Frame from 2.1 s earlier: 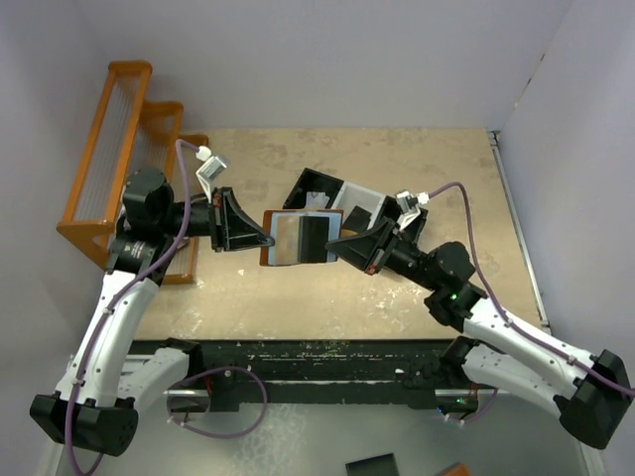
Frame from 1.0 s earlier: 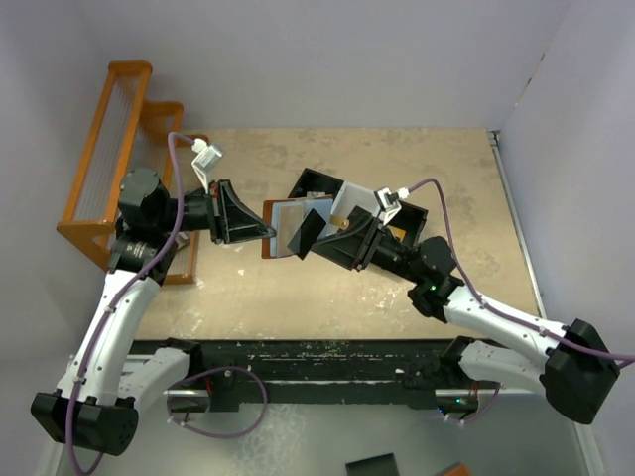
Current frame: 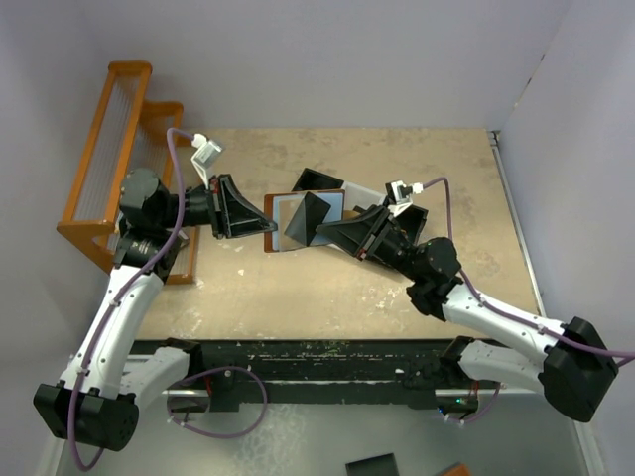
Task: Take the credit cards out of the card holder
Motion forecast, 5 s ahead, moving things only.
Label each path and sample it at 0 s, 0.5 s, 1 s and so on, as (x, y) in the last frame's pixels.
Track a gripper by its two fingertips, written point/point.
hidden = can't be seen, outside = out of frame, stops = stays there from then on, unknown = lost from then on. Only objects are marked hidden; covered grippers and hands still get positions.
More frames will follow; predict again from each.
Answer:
brown card holder with blue sleeves: (304, 221) (304, 222) (304, 223) (301, 223) (299, 226) (297, 229) (290, 228) (287, 227) (295, 225) (300, 223) (306, 224)
black card: (308, 219) (311, 219) (320, 221) (347, 216) (354, 209) (354, 214) (355, 221) (355, 225) (355, 224) (355, 224) hidden
gold card with printed face: hidden hidden hidden hidden hidden hidden hidden (273, 229) (280, 227) (285, 224) (289, 225)
robot's left gripper: (277, 223)/(277, 223) (278, 224)/(278, 224) (277, 224)/(277, 224) (277, 225)/(277, 225) (271, 230)/(271, 230) (268, 233)/(268, 233) (260, 232)/(260, 232) (257, 235)/(257, 235) (265, 229)/(265, 229) stops
robot's right gripper: (317, 226)/(316, 225) (314, 216)/(313, 215) (321, 214)/(321, 214) (348, 209)/(348, 209) (358, 210)/(358, 210) (348, 209)/(348, 209) (353, 208)/(353, 208) (348, 200)/(370, 206) (363, 208)/(382, 197) (357, 247)/(355, 221) (325, 239)/(322, 223)

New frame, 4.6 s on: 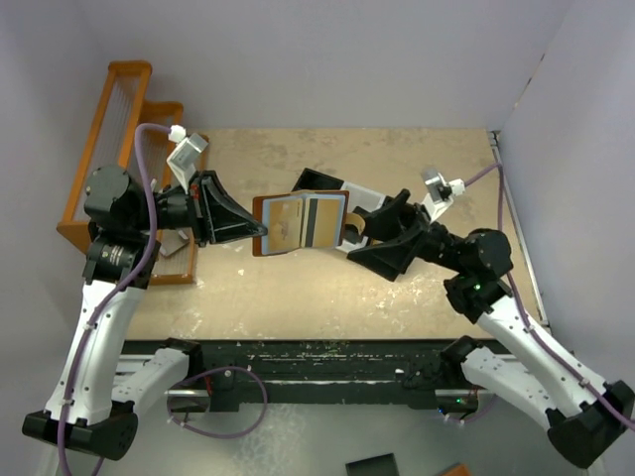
robot's left gripper: (267, 226)/(267, 226) (269, 228)/(269, 228) (273, 226)/(271, 241) (274, 226)/(269, 244) (274, 233)/(272, 239) (271, 241)/(271, 241) (272, 239)/(272, 239) (276, 228)/(276, 228) (277, 231)/(277, 231) stops
robot's right gripper: (349, 252)/(345, 225) (323, 231)/(322, 222) (333, 220)/(333, 219) (323, 221)/(324, 220) (322, 223)/(322, 222) (319, 231)/(319, 228) (347, 220)/(354, 214) (336, 216)/(339, 203) (310, 232)/(313, 225) (298, 238)/(298, 232) (295, 233)/(295, 233)

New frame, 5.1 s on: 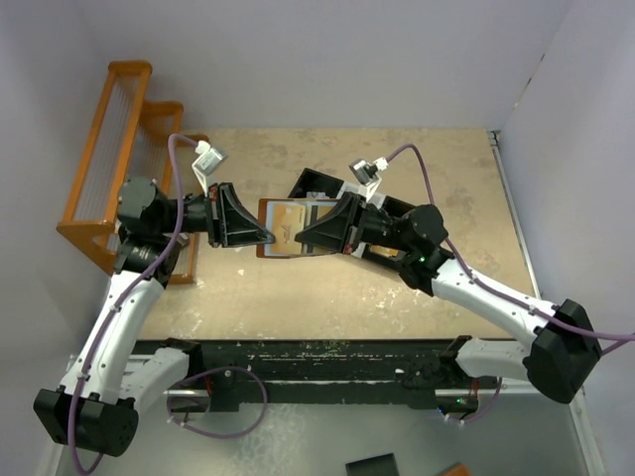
brown card holder with blue sleeves: (300, 228) (298, 229) (296, 226) (294, 218) (295, 222) (294, 226) (294, 221) (290, 216) (286, 211) (284, 212) (297, 262)
gold card with printed face: (288, 228) (315, 227) (345, 229) (382, 236) (393, 240) stops
gold card with black stripe: (321, 228) (318, 229) (315, 227) (313, 218) (314, 223) (314, 227) (314, 221) (311, 214) (307, 207) (304, 205) (305, 248)
robot's left gripper: (275, 235)/(275, 235) (274, 239)/(274, 239) (274, 230)/(274, 230) (273, 228)/(273, 228) (273, 231)/(273, 231) (271, 235)/(271, 235) (270, 232)/(270, 232) (267, 206)/(267, 206) (267, 208)/(267, 208) (265, 214)/(270, 237) (259, 232)/(263, 264)
robot's right gripper: (296, 234)/(296, 234) (304, 241)/(304, 241) (354, 235)/(354, 235) (383, 241)/(383, 241) (397, 244)/(397, 244) (395, 235)/(397, 236) (393, 215)/(411, 224) (345, 221)/(351, 206) (309, 213)/(309, 203) (302, 207)/(302, 207) (311, 255)/(311, 254)

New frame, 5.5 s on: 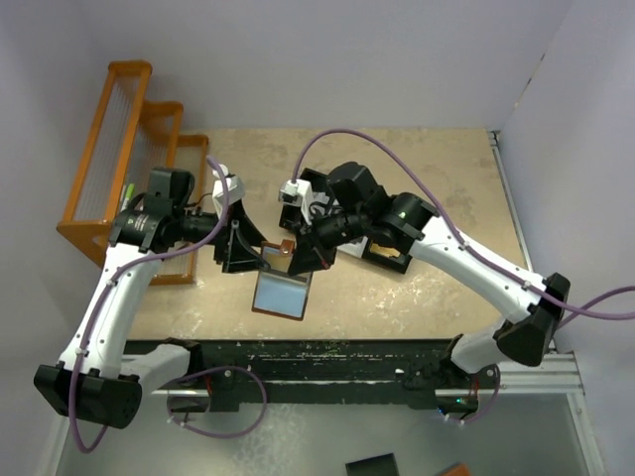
brown card holder with blue sleeves: (284, 282) (276, 281) (279, 268) (283, 255) (288, 263) (292, 281) (295, 279) (298, 260) (299, 242) (299, 236) (300, 237)
gold card with black stripe: (286, 263) (278, 262) (279, 249) (280, 235) (280, 246) (279, 269) (281, 268) (283, 253) (286, 239) stops
robot's left gripper: (271, 245)/(271, 265) (273, 262)/(273, 262) (271, 239)/(271, 239) (274, 230)/(274, 230) (273, 234)/(275, 244) (271, 259)/(271, 266) (272, 264)/(272, 271) (274, 259)/(274, 259) (277, 235)/(277, 235) stops
robot's right gripper: (290, 269)/(290, 268) (280, 271)/(282, 265) (318, 249)/(334, 229) (304, 227)/(307, 220) (293, 243)/(293, 242) (293, 260)/(293, 260) (291, 259)/(291, 259) (305, 232)/(313, 224) (330, 215)/(336, 204) (305, 241)/(310, 236) (298, 245)/(299, 242)

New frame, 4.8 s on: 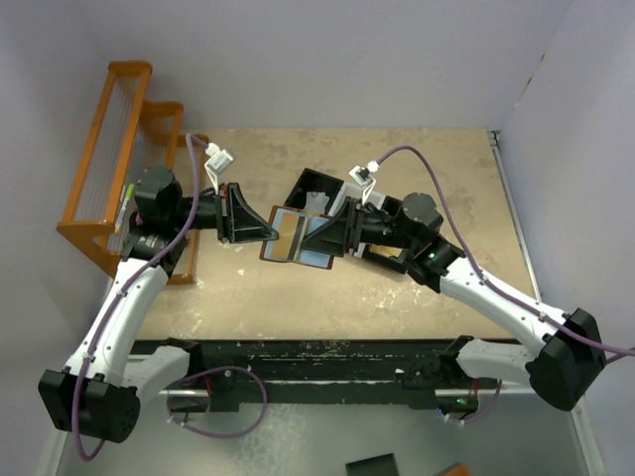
brown card holder with blue sleeves: (300, 237) (300, 236) (301, 235) (302, 234) (303, 233) (301, 237) (302, 237) (296, 241) (288, 248) (284, 257) (272, 276)
gold card with black stripe: (290, 236) (288, 236) (289, 235) (290, 233) (291, 232) (293, 236) (315, 235) (366, 238) (394, 239) (389, 241) (389, 242)
robot's left gripper: (279, 233)/(279, 233) (277, 232)/(277, 232) (276, 233)/(276, 233) (276, 232)/(275, 234) (277, 232)/(276, 235) (278, 238)/(278, 238) (278, 237)/(278, 238) (274, 235)/(274, 235) (271, 247)/(271, 247) (272, 253)/(272, 253) (256, 249)/(273, 264)
robot's right gripper: (302, 242)/(304, 238) (293, 244)/(293, 242) (302, 249)/(301, 249) (302, 245)/(302, 245) (299, 238)/(299, 238) (299, 244)/(299, 244) (317, 246)/(317, 246) (376, 237)/(376, 237) (401, 243)/(401, 243) (397, 237)/(404, 241) (413, 222)/(433, 230)

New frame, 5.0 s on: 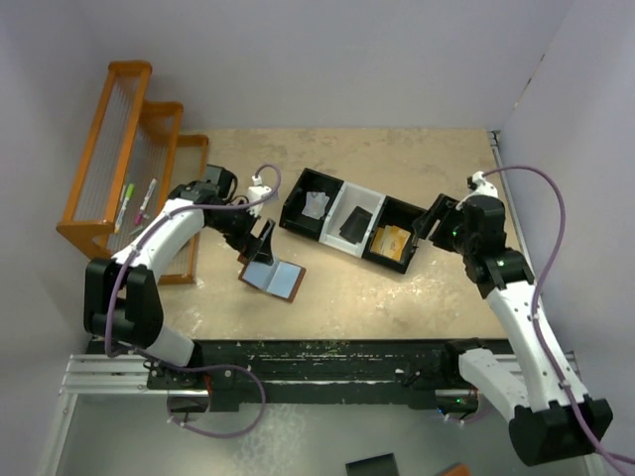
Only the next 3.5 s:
robot's left gripper: (254, 247)/(272, 262) (221, 208)/(249, 228) (199, 226)/(231, 235) (190, 224)/(222, 231) (194, 253)/(226, 261) stops
robot's right gripper: (416, 221)/(438, 230) (456, 222)/(491, 241) (464, 233)/(498, 251) (465, 228)/(501, 244) (453, 240)/(489, 252) (430, 244)/(468, 245) stops

